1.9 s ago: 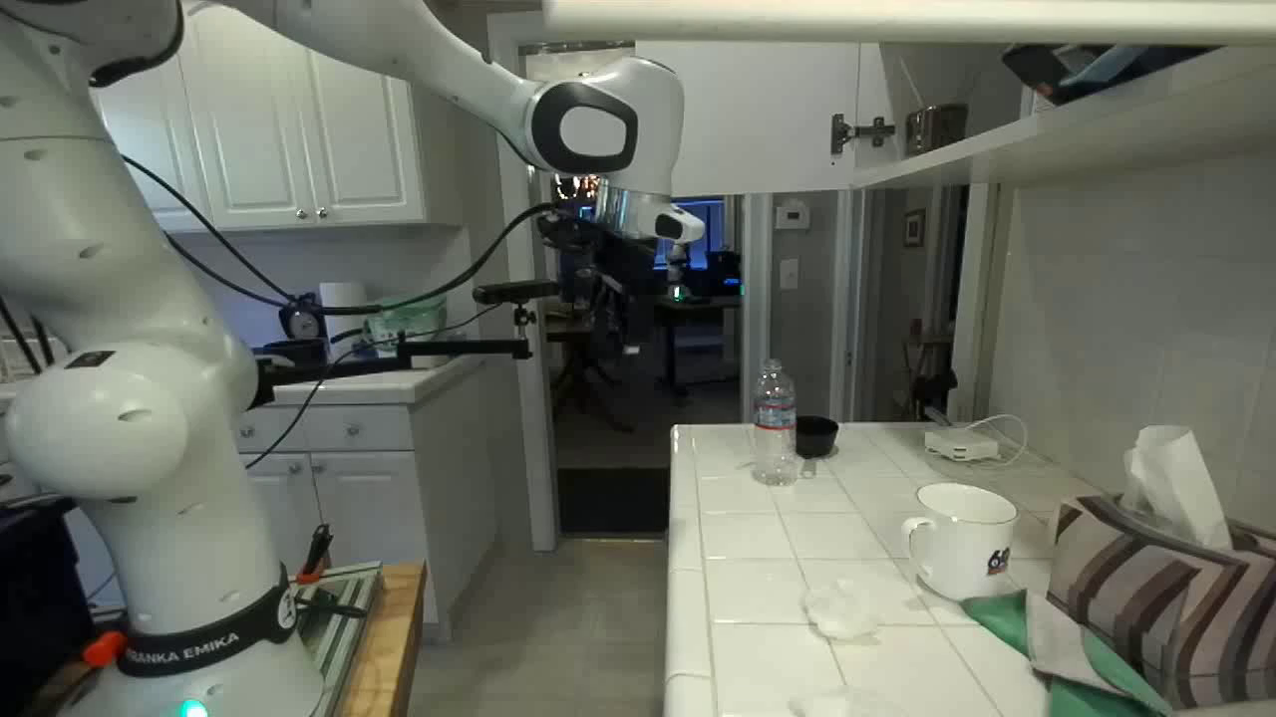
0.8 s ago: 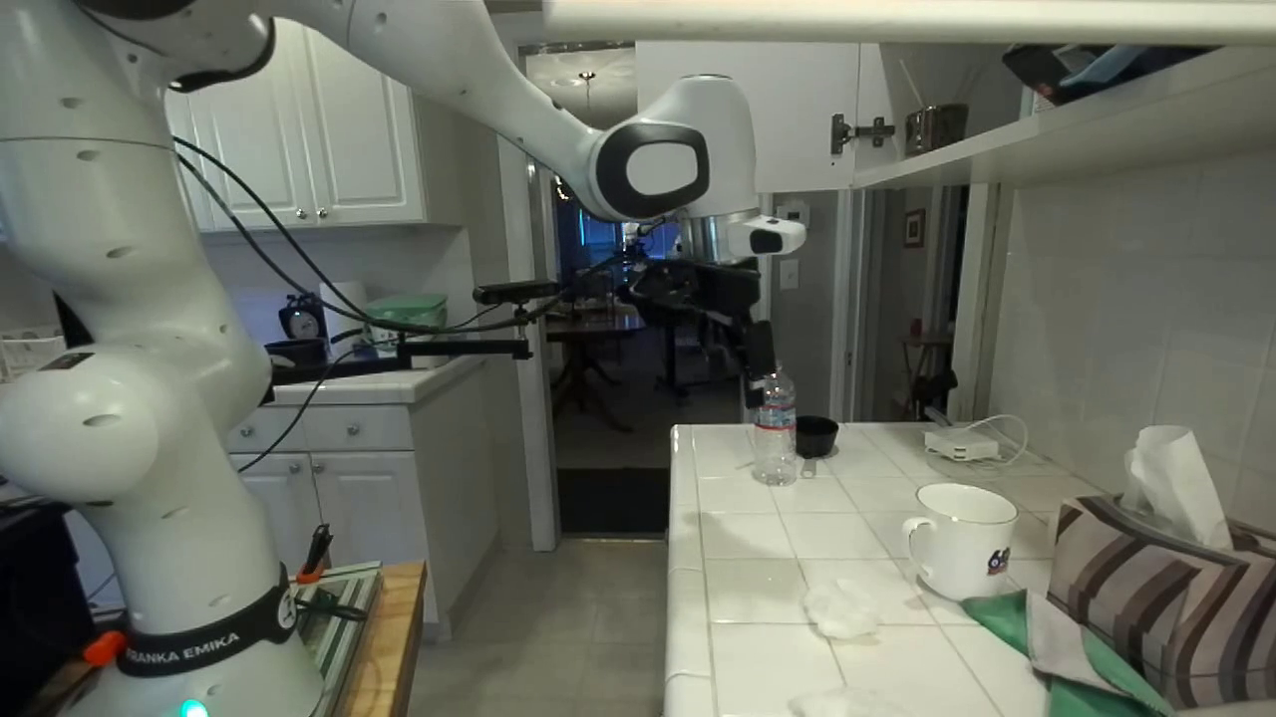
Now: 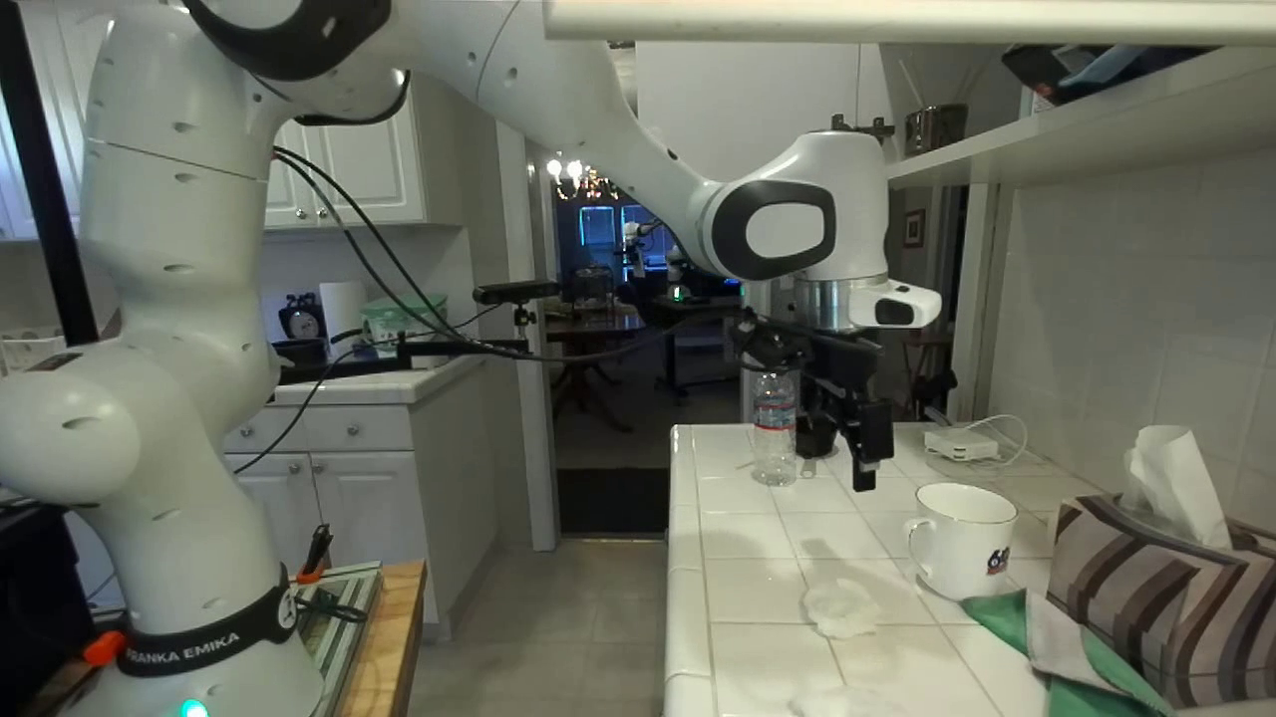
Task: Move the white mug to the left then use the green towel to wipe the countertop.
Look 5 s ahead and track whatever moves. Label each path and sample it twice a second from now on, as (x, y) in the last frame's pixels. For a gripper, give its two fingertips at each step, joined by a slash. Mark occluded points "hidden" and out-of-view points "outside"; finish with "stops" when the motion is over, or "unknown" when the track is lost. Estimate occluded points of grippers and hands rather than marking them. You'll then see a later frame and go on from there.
white mug: (963, 540) (963, 540) (963, 540) (963, 540) (963, 540) (963, 541) (963, 538) (952, 528) (930, 488) (918, 456) (907, 445)
gripper: (863, 489)/(824, 455) (886, 507)/(846, 470) (912, 522)/(861, 486) (942, 547)/(876, 509) (936, 550)/(887, 521) (922, 546)/(906, 536) (931, 539)/(919, 532) (923, 529)/(911, 523) (904, 488)/(892, 485) (902, 438)/(890, 436) (888, 435)/(876, 433)

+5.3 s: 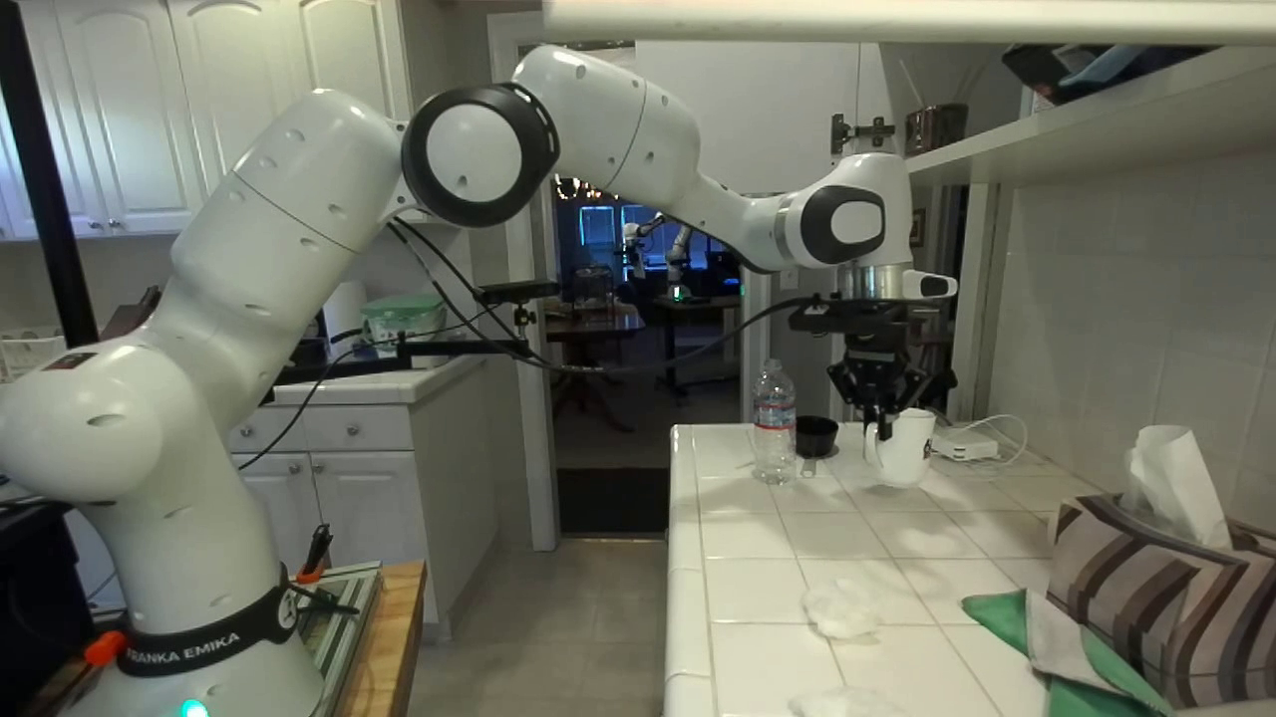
white mug: (901, 448) (897, 450) (871, 440) (866, 440) (873, 442) stops
gripper: (885, 439)/(874, 437) (885, 443)/(874, 441) (861, 434)/(850, 432) (855, 433)/(845, 432) (866, 436)/(856, 435) (870, 439)/(860, 438) (871, 437)/(861, 436) (881, 432)/(853, 429) (896, 420)/(842, 414) (886, 447)/(835, 432) (896, 512)/(849, 485)

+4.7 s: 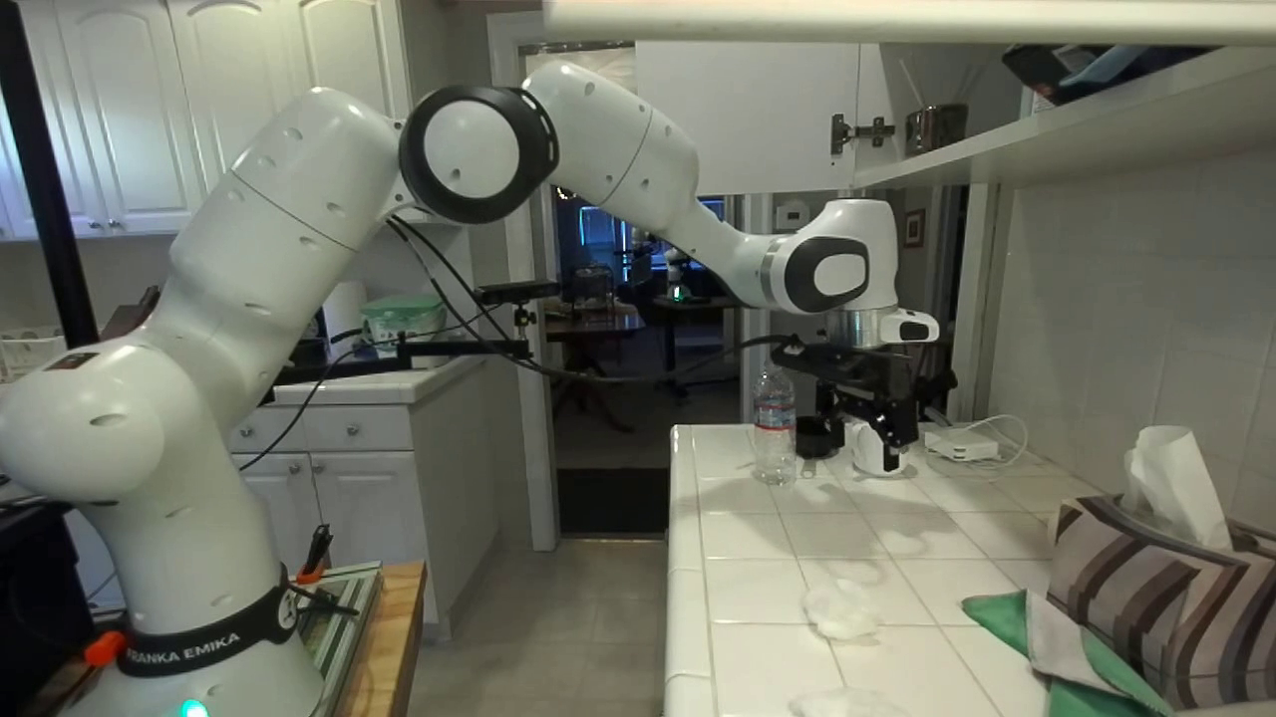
green and grey towel: (1067, 657) (1067, 657) (1067, 657) (1065, 660) (1062, 664) (1060, 668) (1003, 649) (940, 595) (891, 562) (872, 552) (841, 545)
gripper: (890, 470)/(841, 450) (908, 561)/(859, 526) (931, 565)/(879, 531) (1027, 615)/(966, 574) (1099, 665)/(1029, 614) (1094, 676)/(1054, 645) (999, 630)/(985, 621) (937, 580)/(923, 573) (872, 542)/(858, 537) (868, 543)/(855, 538) (834, 534)/(822, 530)

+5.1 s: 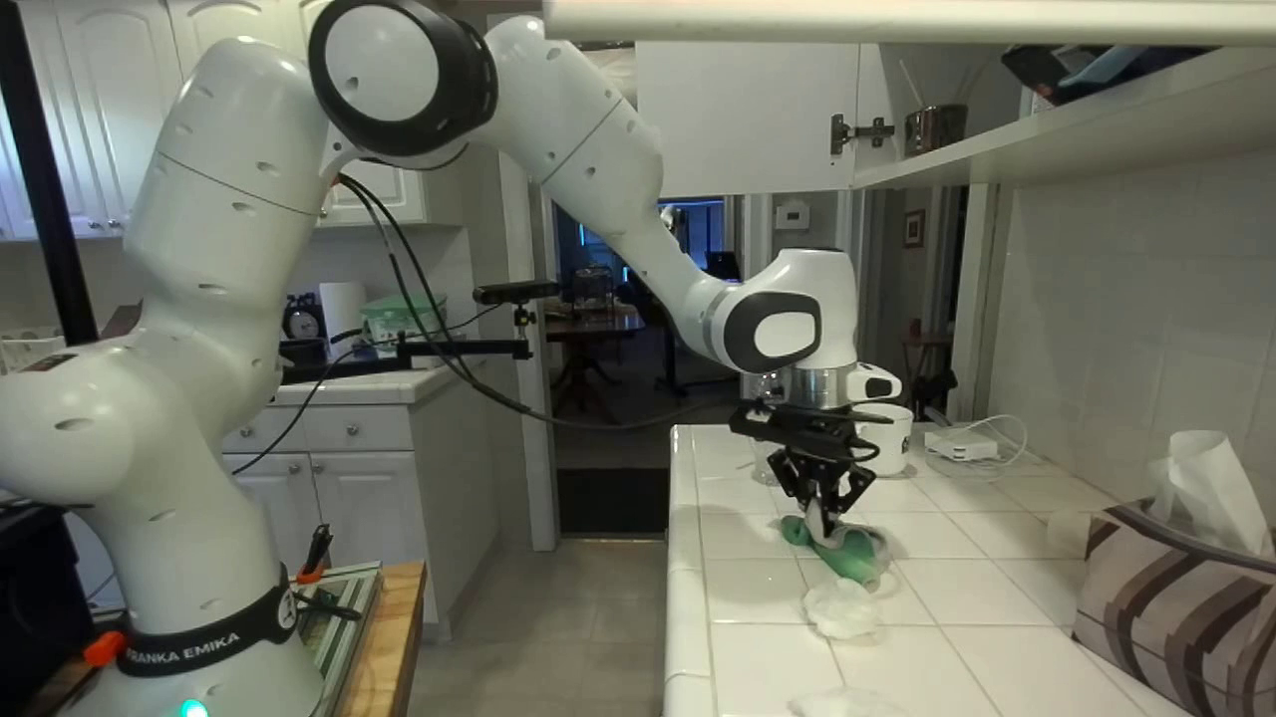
green and grey towel: (835, 544) (811, 562) (807, 578) (826, 633) (838, 674) (832, 664) (847, 634) (876, 613) (895, 613) (907, 628) (919, 642)
crumpled white tissue: (841, 607) (847, 613) (851, 617) (853, 684) hidden hidden hidden hidden hidden hidden hidden
gripper: (827, 534)/(814, 530) (794, 562)/(783, 556) (802, 581)/(793, 572) (820, 634)/(813, 621) (833, 686)/(829, 670) (833, 673)/(827, 661) (835, 611)/(826, 608) (890, 592)/(877, 587) (896, 597)/(883, 589) (904, 611)/(894, 600) (910, 619)/(900, 608)

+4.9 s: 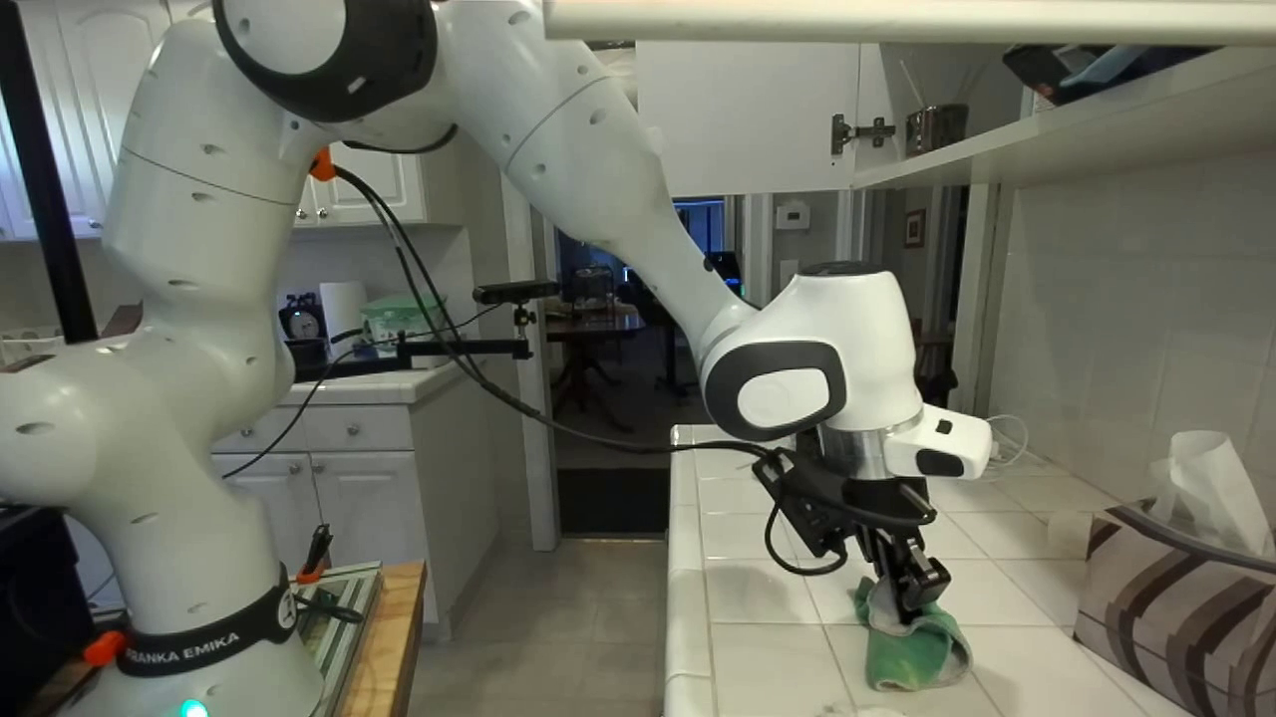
green and grey towel: (913, 639) (934, 651) (920, 619) (903, 584) (871, 544) (847, 532) (854, 550) (851, 550) (849, 584) (845, 634) (823, 652)
gripper: (909, 624)/(899, 612) (940, 632)/(930, 620) (987, 664)/(977, 650) (942, 607)/(930, 596) (862, 526)/(851, 520) (831, 509)/(820, 506) (843, 538)/(831, 534) (841, 538)/(829, 534) (830, 555)/(821, 550) (835, 634)/(828, 624) (810, 658)/(804, 647)

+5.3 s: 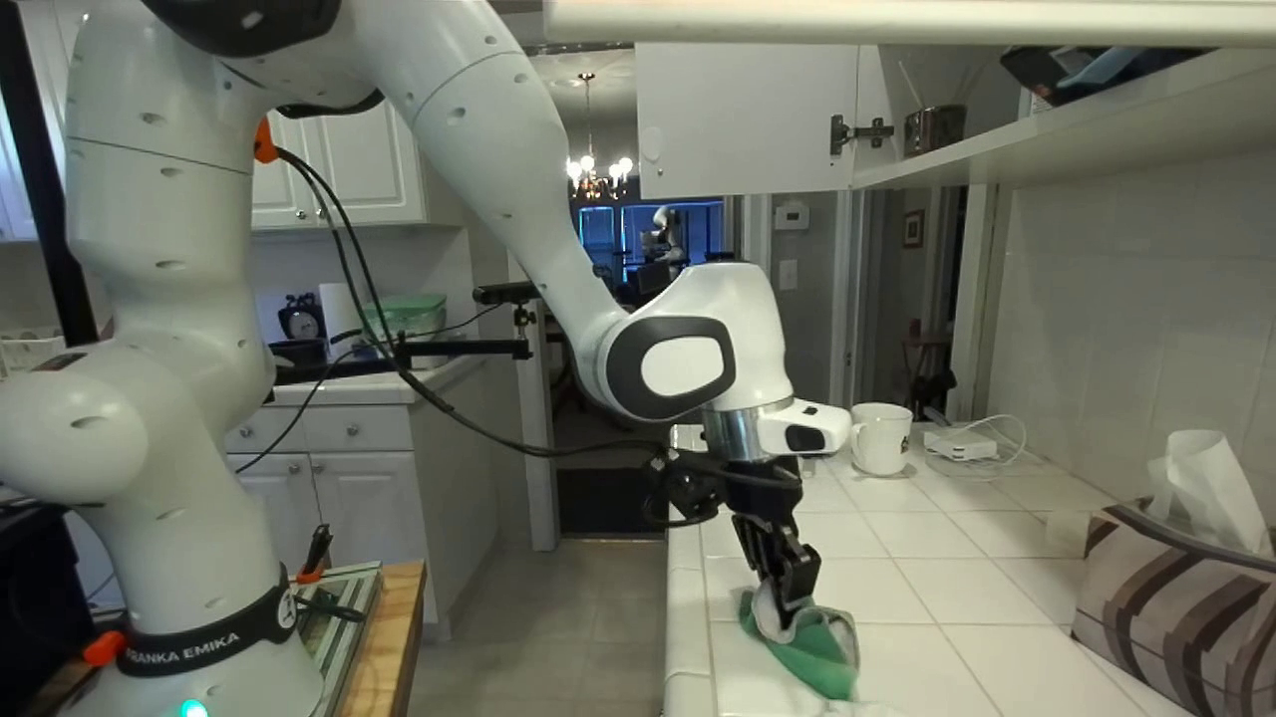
green and grey towel: (803, 639) (752, 556) (736, 526) (751, 556) (766, 594) (771, 608) (780, 647) (812, 677) (870, 678) (918, 676) (965, 673)
gripper: (791, 627)/(783, 619) (736, 526)/(726, 524) (730, 511)/(720, 511) (742, 549)/(732, 548) (757, 590)/(747, 585) (761, 593)/(752, 587) (770, 642)/(763, 632) (798, 687)/(794, 673) (896, 678)/(891, 663) (963, 669)/(957, 654) (971, 659)/(965, 644)

